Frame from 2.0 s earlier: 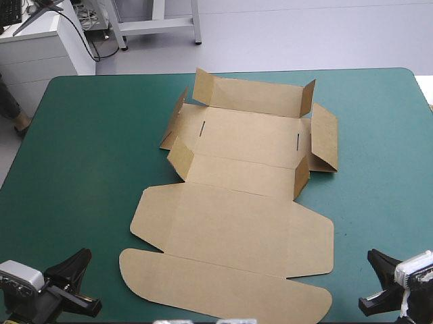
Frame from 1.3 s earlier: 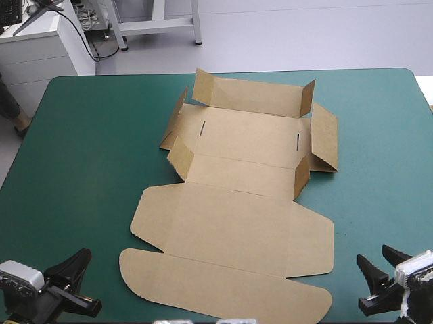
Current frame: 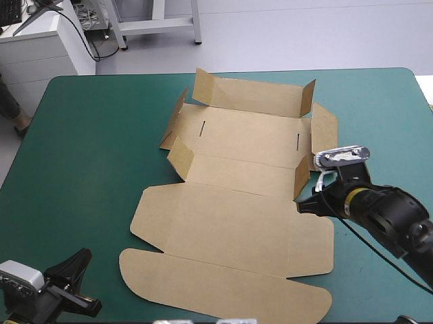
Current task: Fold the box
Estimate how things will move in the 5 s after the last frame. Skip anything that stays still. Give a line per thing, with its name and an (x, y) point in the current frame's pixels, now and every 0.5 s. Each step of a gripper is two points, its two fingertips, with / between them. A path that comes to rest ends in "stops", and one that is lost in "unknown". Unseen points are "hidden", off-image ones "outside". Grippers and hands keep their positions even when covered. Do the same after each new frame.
brown cardboard box: (237, 200) (237, 200) (237, 200) (239, 199) (250, 196) (246, 193) (218, 199) (210, 214) (223, 220) (230, 225) (237, 223)
right gripper: (315, 190)/(342, 186) (301, 168)/(326, 166) (297, 172)/(319, 170) (293, 179)/(308, 177) (295, 161)/(304, 159) (284, 142)/(289, 141) (248, 141)/(251, 138) (235, 155)/(238, 151) (247, 165)/(250, 161) (246, 165)/(248, 161) (238, 157)/(239, 153)

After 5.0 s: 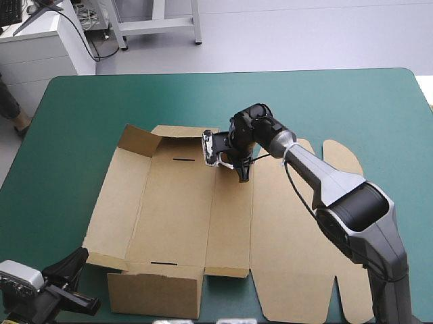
left gripper: (82, 248)/(87, 250) (82, 248)/(87, 250) (82, 248)/(87, 250) (82, 248)/(87, 250) (82, 248)/(87, 250) (80, 247)/(95, 253) (78, 246)/(102, 256) (82, 233)/(111, 243) (99, 200)/(123, 206) (94, 181)/(113, 186) (96, 197)/(92, 203)
right gripper: (238, 157)/(239, 153) (236, 159)/(237, 150) (266, 167)/(275, 154) (297, 175)/(315, 157) (328, 184)/(354, 161) (331, 209)/(349, 194) (333, 235)/(343, 227) (335, 252)/(340, 248) stops

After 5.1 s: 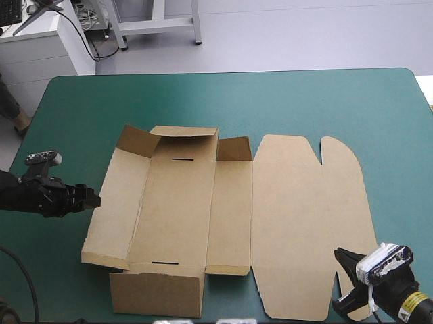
brown cardboard box: (237, 223) (237, 223) (239, 223) (243, 223) (246, 222) (256, 194) (244, 215) (233, 224) (234, 229) stops
left gripper: (99, 200)/(90, 207) (111, 207)/(101, 216) (125, 216)/(114, 222) (138, 220)/(130, 223) (137, 217)/(133, 220) (155, 154)/(150, 155) (197, 130)/(197, 125) (210, 141)/(210, 136) (211, 148)/(211, 143) (212, 152)/(212, 146) (212, 152)/(212, 146)
right gripper: (335, 252)/(340, 248) (335, 252)/(340, 248) (335, 251)/(340, 247) (336, 251)/(340, 247) (336, 251)/(340, 247) (336, 251)/(340, 247) (336, 251)/(340, 247) (336, 251)/(340, 247) (335, 250)/(341, 246) (336, 245)/(350, 237) (339, 225)/(365, 215)

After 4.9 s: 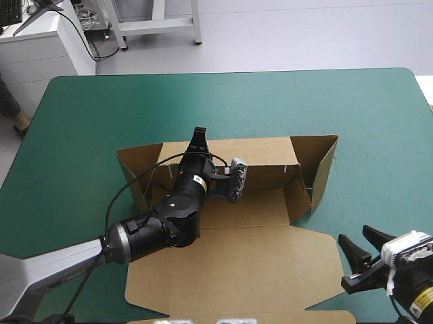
right gripper: (340, 236)/(365, 227) (336, 187)/(362, 179) (331, 138)/(359, 131) (322, 102)/(349, 95) (311, 100)/(333, 92) (305, 111)/(318, 103) (307, 132)/(314, 126) (308, 165)/(314, 156) (294, 188)/(301, 177) (282, 187)/(297, 177) (274, 189)/(293, 180)

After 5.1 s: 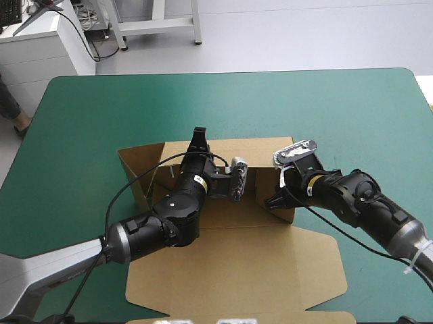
brown cardboard box: (231, 232) (230, 232) (229, 232) (227, 232) (226, 226) (245, 222) (260, 213) (257, 216) stops
left gripper: (213, 152)/(212, 146) (213, 152)/(212, 147) (213, 160)/(213, 152) (219, 188)/(220, 167) (218, 189)/(220, 160) (148, 129)/(141, 121) (109, 170)/(115, 173) (87, 222)/(93, 225) (86, 237)/(91, 240) stops
right gripper: (273, 190)/(292, 181) (275, 189)/(291, 181) (280, 183)/(286, 182) (273, 175)/(278, 174) (271, 167)/(277, 166) (295, 162)/(300, 160) (300, 138)/(306, 137) (297, 141)/(306, 140) (296, 141)/(313, 138) (298, 128)/(321, 124) (294, 150)/(313, 148)

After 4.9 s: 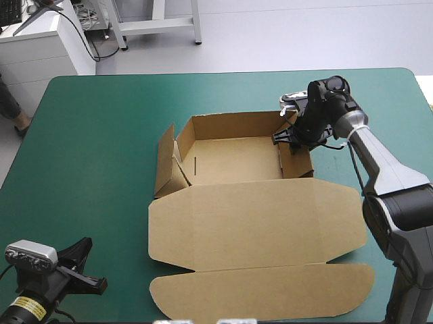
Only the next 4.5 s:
brown cardboard box: (256, 217) (256, 218) (266, 210) (276, 193) (275, 193) (275, 193) (275, 195) (276, 196) (275, 198) (272, 197)
left gripper: (86, 238)/(91, 240) (86, 238)/(91, 240) (86, 238)/(91, 240) (85, 235)/(92, 238) (77, 222)/(111, 231) (92, 208)/(113, 212) (97, 167)/(120, 169) (99, 163)/(108, 165) (124, 159)/(127, 163) (147, 155)/(149, 160)
right gripper: (293, 150)/(315, 146) (298, 152)/(305, 151) (307, 135)/(313, 134) (327, 120)/(334, 119) (327, 120)/(334, 119) (327, 120)/(334, 119) (327, 121)/(334, 119) stops

